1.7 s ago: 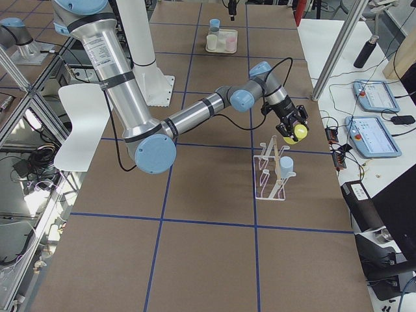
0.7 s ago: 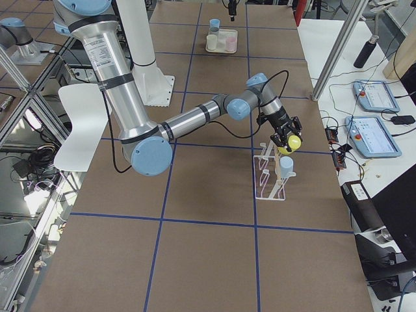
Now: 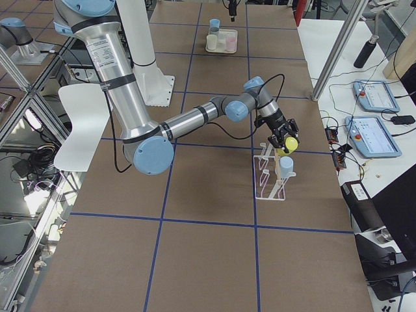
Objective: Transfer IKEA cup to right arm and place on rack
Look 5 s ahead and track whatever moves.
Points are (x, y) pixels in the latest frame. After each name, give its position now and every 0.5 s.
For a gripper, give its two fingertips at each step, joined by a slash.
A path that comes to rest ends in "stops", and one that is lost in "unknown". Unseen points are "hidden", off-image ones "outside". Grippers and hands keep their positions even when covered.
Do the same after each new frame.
pink cup: (231, 44) (231, 44) (231, 44) (231, 44) (231, 44) (231, 44) (231, 43) (232, 41) (233, 38) (235, 36) (232, 42)
robot's left gripper: (235, 17)/(233, 22) (235, 17)/(233, 22) (235, 17)/(233, 22) (235, 16)/(232, 21) (233, 16)/(230, 22) (234, 22)/(233, 28) (233, 32)/(233, 38) (232, 36)/(232, 39) (232, 37)/(232, 37) (236, 29)/(236, 29) (239, 29)/(239, 29)
robot's right gripper: (288, 153)/(297, 144) (284, 152)/(297, 140) (287, 138)/(299, 125) (276, 119)/(292, 108) (251, 102)/(267, 100) (234, 90)/(247, 93) (231, 89)/(244, 92) (231, 89)/(244, 93) (230, 89)/(243, 93) (227, 84)/(241, 88) (221, 82)/(235, 86)

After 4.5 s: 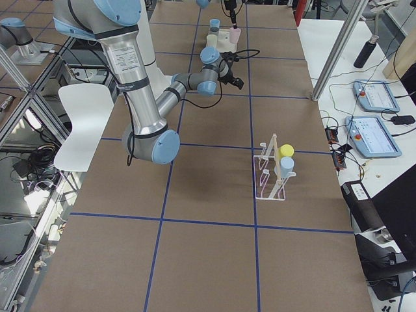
pink cup: (235, 36) (232, 43) (228, 49) (225, 56) (223, 62) (221, 65) (220, 68) (222, 70) (225, 71) (233, 79) (242, 88)
robot's left gripper: (236, 29)/(236, 29) (239, 29)/(239, 29) (231, 39)/(231, 39) (225, 53)/(225, 53) (221, 58)/(221, 58) (220, 63)/(220, 63) (220, 65)/(220, 65) (220, 65)/(220, 65) (221, 60)/(226, 58) (226, 50)/(229, 51) (230, 30)/(230, 34)
robot's right gripper: (227, 84)/(240, 88) (221, 82)/(234, 86) (215, 79)/(229, 83) (213, 74)/(227, 78) (212, 73)/(226, 76) (212, 72)/(226, 76) (212, 72)/(225, 76) (213, 73)/(223, 75) (217, 74)/(227, 77) (230, 84)/(240, 86) (239, 92)/(250, 90)

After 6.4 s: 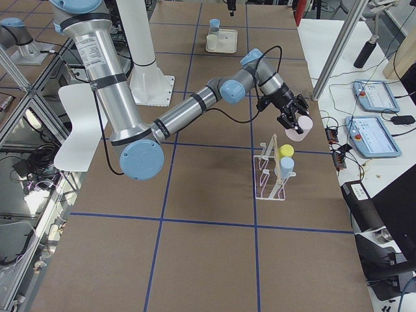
pink cup: (299, 128) (301, 144) (303, 161) (303, 171) (300, 173) (298, 174) (296, 176) (294, 177) (292, 180) stops
robot's right gripper: (302, 134)/(309, 123) (315, 158)/(321, 146) (311, 171)/(317, 159) (304, 177)/(311, 165) (302, 179)/(308, 167) (300, 179)/(306, 167) (298, 180)/(304, 168) (297, 182)/(303, 171) (295, 182)/(302, 170) (294, 181)/(302, 165) (298, 161)/(305, 144)

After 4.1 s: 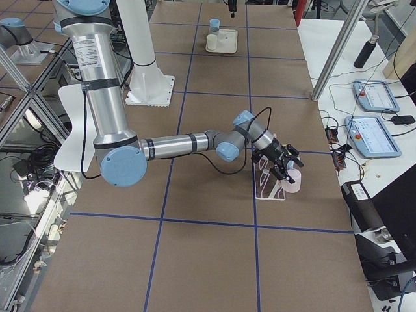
robot's left gripper: (235, 13)/(233, 18) (235, 13)/(233, 18) (235, 12)/(233, 18) (236, 12)/(233, 17) (234, 8)/(230, 14) (229, 8)/(225, 14) (227, 10)/(224, 17) (222, 12)/(219, 18) (219, 13)/(216, 19) (218, 15)/(215, 20) (217, 17)/(214, 21)
robot's right gripper: (294, 182)/(302, 169) (294, 179)/(302, 163) (298, 154)/(305, 137) (283, 136)/(296, 119) (257, 124)/(276, 116) (236, 103)/(254, 106) (226, 93)/(241, 100) (223, 94)/(237, 100) stops

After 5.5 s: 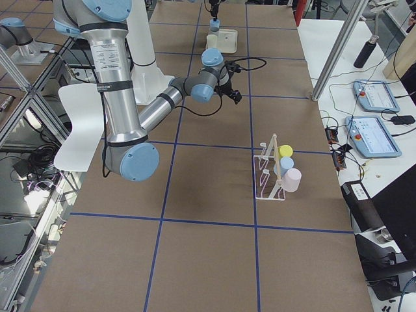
light blue cup: (214, 26) (214, 25) (214, 23) (217, 20) (221, 12) (224, 14) (227, 18) (229, 22) (227, 33) (224, 45) (221, 55)
robot's left gripper: (216, 20)/(215, 21) (216, 21)/(216, 22) (217, 21)/(217, 21) (217, 16)/(217, 16) (223, 8)/(222, 8) (230, 3)/(230, 3) (232, 4)/(232, 4) (229, 17)/(229, 17) (229, 35)/(229, 34) (227, 44)/(227, 44) (219, 52)/(220, 52)
robot's right gripper: (222, 97)/(236, 103) (222, 96)/(236, 102) (222, 95)/(236, 101) (220, 92)/(235, 98) (217, 89)/(232, 94) (214, 82)/(229, 86) (211, 77)/(226, 79) (214, 76)/(229, 80) (216, 72)/(229, 77) (212, 67)/(225, 72) (211, 67)/(224, 72)

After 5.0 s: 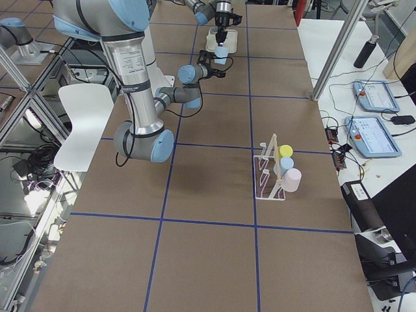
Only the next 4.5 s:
light blue cup: (221, 55) (219, 58) (217, 62) (216, 62) (216, 62) (216, 62) (216, 62) (221, 67) (231, 75) (237, 80)
robot's left gripper: (220, 52)/(220, 52) (217, 55)/(217, 55) (216, 58)/(216, 58) (216, 58)/(216, 58) (216, 59)/(216, 58) (216, 58)/(216, 58) (217, 54)/(221, 52) (224, 46)/(227, 45) (236, 26)/(235, 30) (242, 4)/(239, 10)
robot's right gripper: (211, 67)/(224, 72) (211, 67)/(224, 71) (210, 66)/(223, 71) (210, 68)/(222, 71) (211, 69)/(220, 71) (211, 68)/(220, 71) (211, 69)/(221, 71) (218, 73)/(227, 74) (226, 80)/(236, 77) (241, 94)/(252, 87)

